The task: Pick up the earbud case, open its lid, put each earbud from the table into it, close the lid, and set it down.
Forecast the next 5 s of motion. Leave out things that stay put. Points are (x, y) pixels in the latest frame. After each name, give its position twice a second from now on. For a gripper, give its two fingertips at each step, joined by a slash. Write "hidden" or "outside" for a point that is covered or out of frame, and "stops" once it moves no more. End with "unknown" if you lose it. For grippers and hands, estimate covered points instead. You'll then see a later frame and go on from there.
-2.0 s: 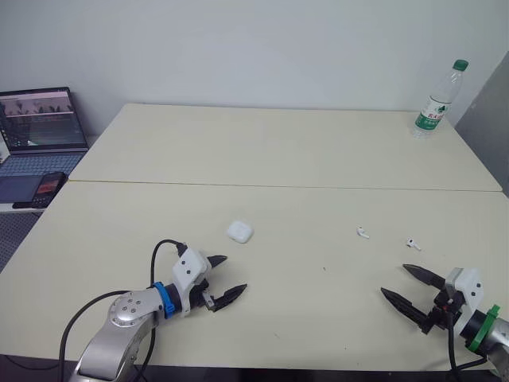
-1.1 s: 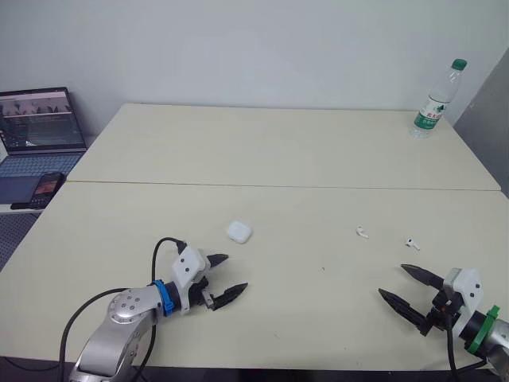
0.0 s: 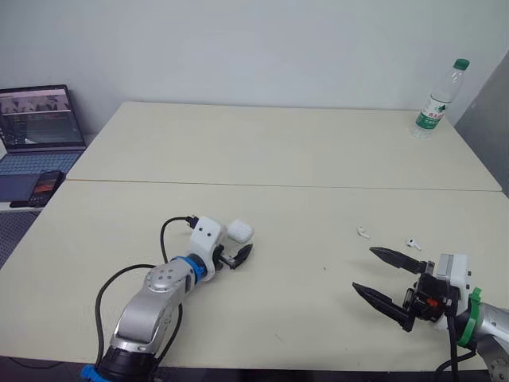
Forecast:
white earbud case: (239, 232) (240, 232) (243, 230) (256, 225) (277, 225) (301, 227) (299, 225) (304, 224) (315, 231) (314, 252) (306, 258)
left gripper: (227, 227)/(253, 244) (229, 226)/(254, 242) (234, 224)/(257, 238) (246, 218)/(268, 232) (271, 215)/(287, 236) (299, 213)/(307, 243) (299, 211)/(308, 243) (289, 214)/(298, 249) (278, 225)/(285, 255) (289, 235)/(291, 265) (297, 242)/(296, 266)
right gripper: (369, 248)/(352, 283) (371, 247)/(354, 282) (373, 244)/(354, 278) (372, 236)/(351, 260) (336, 231)/(322, 245) (293, 227)/(288, 229) (295, 227)/(292, 229) (305, 225)/(300, 230) (319, 229)/(314, 239) (317, 246)/(315, 260) (310, 249)/(308, 266)

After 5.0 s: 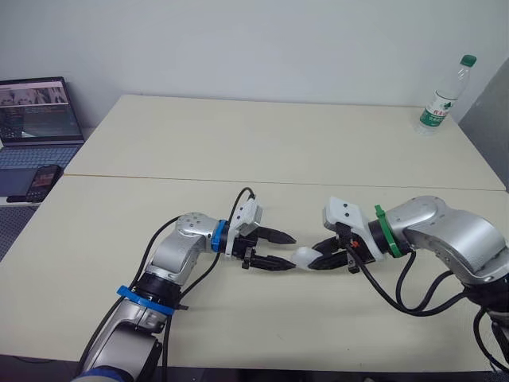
white earbud case: (306, 258) (302, 253) (300, 252) (300, 251) (296, 245) (295, 242) (294, 242) (294, 239) (289, 233) (281, 231) (280, 234)
left gripper: (297, 242)/(296, 266) (296, 241)/(298, 262) (294, 242)/(297, 259) (293, 242)/(297, 256) (289, 236)/(293, 251) (287, 233)/(293, 247) (286, 232)/(292, 246) (286, 233)/(291, 247) (281, 229)/(287, 241) (274, 229)/(280, 240) (273, 231)/(279, 243)
right gripper: (310, 249)/(308, 266) (307, 244)/(303, 261) (305, 243)/(301, 260) (307, 234)/(303, 262) (313, 212)/(303, 244) (307, 213)/(296, 246) (307, 213)/(296, 244) (315, 188)/(299, 216) (360, 181)/(336, 202) (392, 210)/(368, 227) (378, 216)/(360, 234)

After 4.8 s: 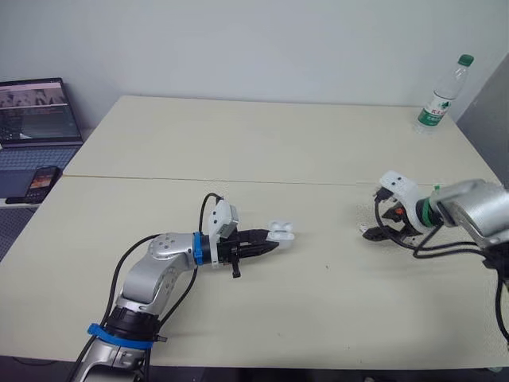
white earbud case: (280, 234) (280, 233) (282, 232) (282, 232) (285, 194) (287, 170) (285, 168) (284, 170) (283, 173) (283, 176) (283, 178)
white earbud: (363, 232) hidden hidden hidden hidden (289, 133) (280, 150) (282, 161) (281, 166) (281, 168) (279, 170)
left gripper: (273, 232)/(279, 244) (273, 231)/(279, 242) (275, 231)/(282, 242) (275, 231)/(282, 243) (280, 195)/(288, 203) (282, 173)/(292, 177) (280, 172)/(291, 176) (279, 174)/(289, 179) (278, 177)/(289, 183) (277, 180)/(289, 185) (277, 182)/(288, 188)
right gripper: (381, 216)/(363, 236) (375, 216)/(356, 232) (363, 226)/(359, 230) (360, 224)/(355, 229) (319, 156)/(316, 160) (290, 124)/(285, 128) (283, 145)/(274, 149) (285, 157)/(275, 161) (284, 162)/(274, 166) (284, 164)/(274, 168) (281, 165)/(272, 170)

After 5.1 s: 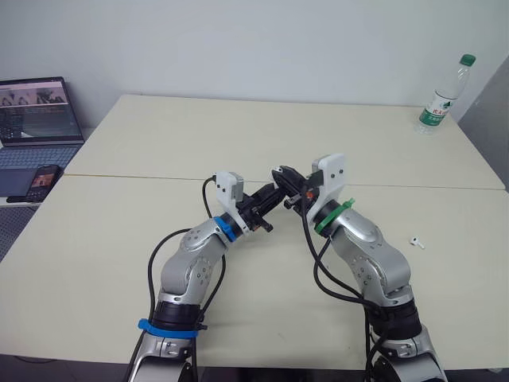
white earbud case: (283, 179) (285, 180) (286, 180) (286, 180) (285, 179) (284, 177) (285, 183) (285, 191) (286, 199) stops
white earbud: (278, 170) (282, 171) (284, 172) (284, 175) (283, 176) (280, 175) (280, 182) (280, 190) (281, 198) stops
left gripper: (277, 183)/(288, 189) (278, 184)/(290, 189) (279, 184)/(290, 189) (279, 184)/(290, 190) (278, 184)/(288, 189) (276, 182)/(287, 187) (276, 187)/(287, 193) (276, 193)/(287, 201) (277, 200)/(287, 209) stops
right gripper: (281, 166)/(272, 170) (285, 167)/(276, 171) (288, 168)/(278, 173) (288, 171)/(279, 175) (295, 172)/(279, 177) (306, 170)/(280, 179) (344, 186)/(319, 199) (389, 207)/(368, 224) (434, 228)/(418, 248) (424, 228)/(408, 248) (418, 235)/(411, 242)

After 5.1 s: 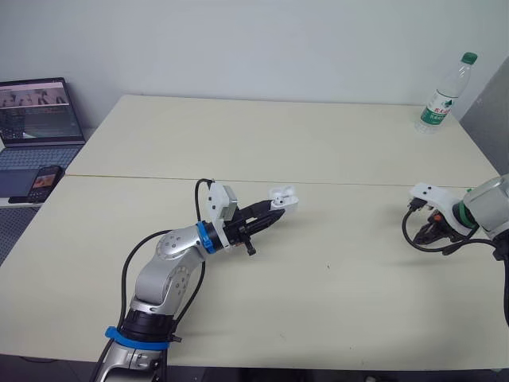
white earbud case: (284, 199) (284, 191) (281, 174) (280, 172) (280, 172) (282, 175) (282, 181) (287, 190) (292, 199) (298, 208) (298, 213)
white earbud: (278, 198) (278, 190) (274, 173) (274, 171) (274, 172) (276, 175) (276, 181) (280, 189) (285, 199) (291, 208) hidden
white earbud: hidden (340, 166) (304, 133) (285, 152) (288, 162) (289, 167) (287, 174) (293, 185) (299, 198) (305, 208) hidden
left gripper: (274, 200)/(285, 209) (275, 193)/(286, 201) (271, 177)/(283, 182) (270, 174)/(283, 179) (270, 175)/(284, 181) (273, 178)/(285, 184) (274, 184)/(285, 190) (277, 191)/(288, 200) (280, 198)/(291, 210) (285, 205)/(296, 219) (285, 207)/(296, 220)
right gripper: (417, 236)/(413, 241) (342, 162)/(336, 169) (308, 127)/(298, 131) (288, 145)/(278, 153) (291, 155)/(282, 163) (292, 160)/(284, 168) (293, 165)/(284, 175) (306, 161)/(292, 173) (316, 165)/(301, 177) (313, 192)/(309, 198) (309, 189)/(306, 192)

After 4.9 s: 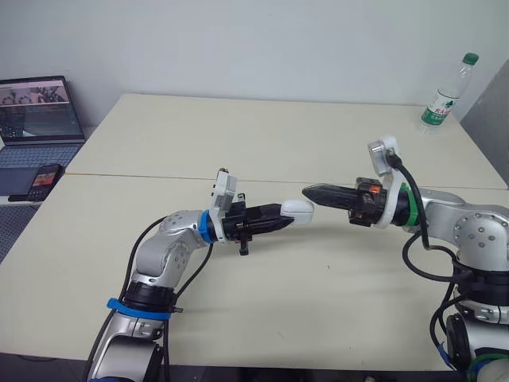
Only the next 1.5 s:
white earbud case: (297, 212) (301, 220) (305, 229) (308, 236)
left gripper: (284, 205)/(294, 219) (291, 215)/(301, 227) (298, 224)/(307, 235) (304, 232)/(313, 241)
right gripper: (305, 188)/(302, 192) (325, 192)/(322, 195) (345, 195)/(341, 198) (360, 198)/(356, 201)

